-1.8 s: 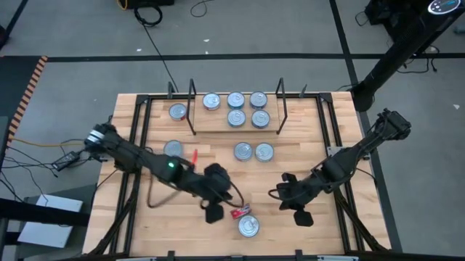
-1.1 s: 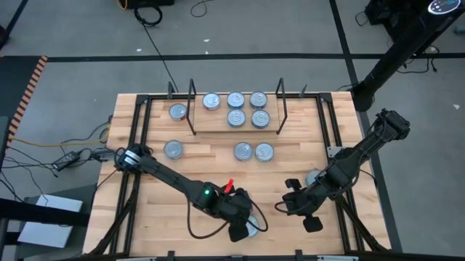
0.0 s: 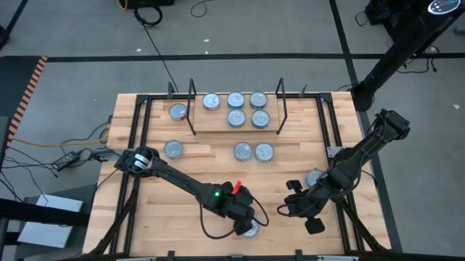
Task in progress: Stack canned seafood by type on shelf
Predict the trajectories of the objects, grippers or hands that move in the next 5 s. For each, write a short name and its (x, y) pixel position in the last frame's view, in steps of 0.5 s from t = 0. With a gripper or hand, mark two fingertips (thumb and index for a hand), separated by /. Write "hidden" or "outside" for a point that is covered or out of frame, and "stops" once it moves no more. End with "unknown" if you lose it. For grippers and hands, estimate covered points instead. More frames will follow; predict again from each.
red-labelled seafood can: hidden (239, 212) (239, 212) (238, 210) hidden hidden hidden hidden (215, 120) (215, 120) (212, 122)
robot's left gripper: (238, 200)/(246, 216) (241, 200)/(248, 213) (244, 203)/(249, 214) (244, 206)/(247, 213) (229, 179)/(232, 186) (226, 138)/(230, 144) (214, 123)/(216, 129) (218, 118)/(220, 124) (218, 116)/(220, 123) (219, 118)/(221, 126) (219, 119)/(221, 129)
robot's right gripper: (290, 217)/(290, 217) (290, 217)/(290, 217) (290, 217)/(290, 217) (290, 217)/(290, 217) (292, 215)/(292, 214) (291, 208)/(291, 208) (292, 200)/(292, 200) (290, 194)/(290, 193) stops

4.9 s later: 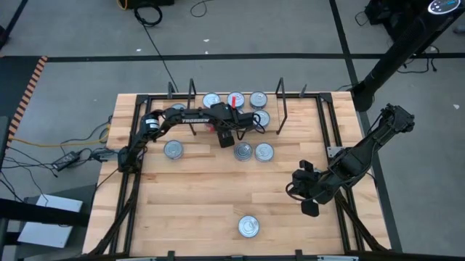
hand on the right: outside outside outside outside outside (25, 62)/(28, 69) (69, 47)/(71, 54) (142, 21)/(143, 28) (185, 14)/(184, 22) (209, 19)/(205, 29) outside
robot's left gripper: (219, 120)/(222, 129) (216, 114)/(220, 126) (217, 112)/(221, 123) (212, 118)/(213, 119) (214, 118)/(214, 118) (214, 118)/(215, 119) (213, 118)/(213, 118) (217, 114)/(217, 115) (237, 118)/(237, 118) (256, 133)/(256, 133) (263, 156)/(263, 156)
robot's right gripper: (290, 193)/(290, 193) (290, 193)/(290, 193) (290, 193)/(290, 193) (290, 193)/(290, 193) (290, 193)/(290, 193) (291, 193)/(291, 193) (291, 192)/(291, 192) (291, 192)/(291, 192) (296, 187)/(296, 187) (300, 188)/(300, 187) (298, 191)/(298, 191)

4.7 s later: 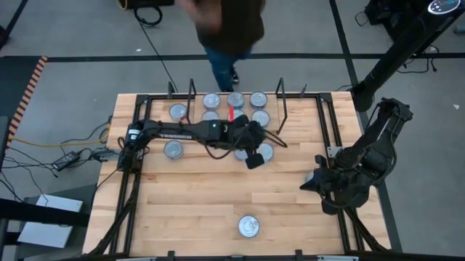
teal-labelled seafood can: (264, 152) (264, 152) (264, 152) (264, 152) (264, 152) (264, 152) (264, 152) (264, 156) (264, 163) stops
hand on the left: outside outside (272, 38)/(275, 46) outside outside outside (299, 3)/(301, 8) (294, 3)/(296, 7) (286, 2)/(289, 5) (281, 3)/(283, 6) (275, 6)/(279, 11)
robot's left gripper: (259, 141)/(259, 141) (265, 170)/(265, 170) (265, 186)/(265, 186) (246, 187)/(246, 187) (234, 179)/(234, 179) (219, 171)/(219, 172) (223, 154)/(223, 154) (221, 146)/(222, 147) (221, 143)/(222, 143) stops
robot's right gripper: (301, 189)/(301, 189) (295, 195)/(295, 195) (297, 200)/(297, 199) (302, 202)/(301, 201) (312, 195)/(312, 195) (309, 188)/(310, 187) (275, 179)/(275, 178) (266, 154)/(266, 154) (266, 163)/(266, 163) (265, 167)/(265, 166) (263, 172)/(266, 167)

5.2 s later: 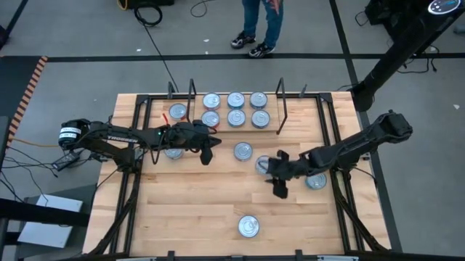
teal-labelled seafood can: (264, 165) (264, 162) (263, 162) (264, 166) (259, 178) (254, 191) stops
hand on the left: (272, 7)/(278, 14) (260, 2)/(262, 6) (227, 2)/(229, 5) (188, 12)/(191, 17) (158, 15)/(162, 20) (130, 15)/(136, 20) (94, 30)/(100, 37) (58, 71)/(66, 79) (12, 67)/(17, 73) outside outside
robot's right gripper: (265, 181)/(266, 173) (265, 179)/(265, 172) (265, 174)/(265, 168) (265, 175)/(265, 175) (257, 189)/(257, 189) (254, 188)/(254, 188) (252, 185)/(253, 183) (248, 183)/(252, 178) (250, 192)/(255, 182) (256, 193)/(261, 179) (259, 196)/(262, 182)

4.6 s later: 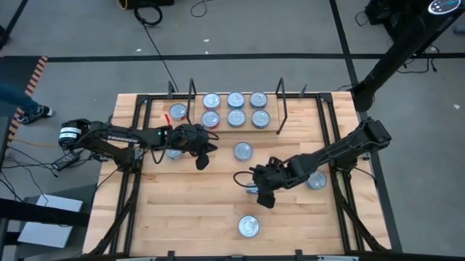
teal-labelled seafood can: (255, 188) (256, 188) (256, 188) (256, 188) hidden hidden hidden (235, 99) stops
robot's right gripper: (258, 193)/(262, 179) (259, 196)/(262, 183) (258, 195)/(261, 183) (257, 187)/(259, 181) (247, 139)/(248, 132) (238, 102)/(238, 95) (237, 101)/(237, 95) (237, 105)/(236, 97) (239, 106)/(238, 96) (238, 100)/(239, 90) (240, 98)/(240, 97)

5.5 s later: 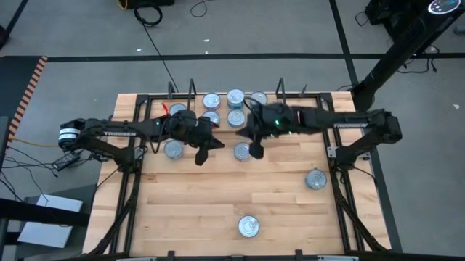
robot's left gripper: (224, 146)/(224, 146) (206, 159)/(206, 159) (185, 161)/(185, 161) (179, 156)/(179, 157) (177, 153)/(180, 158) (182, 154)/(185, 159) (178, 154)/(182, 159) (181, 158)/(182, 158) (200, 170)/(200, 170) (190, 161)/(192, 164) (193, 161)/(194, 165)
robot's right gripper: (237, 134)/(237, 133) (261, 160)/(261, 160) (267, 163)/(267, 163) (268, 164)/(268, 163) stops

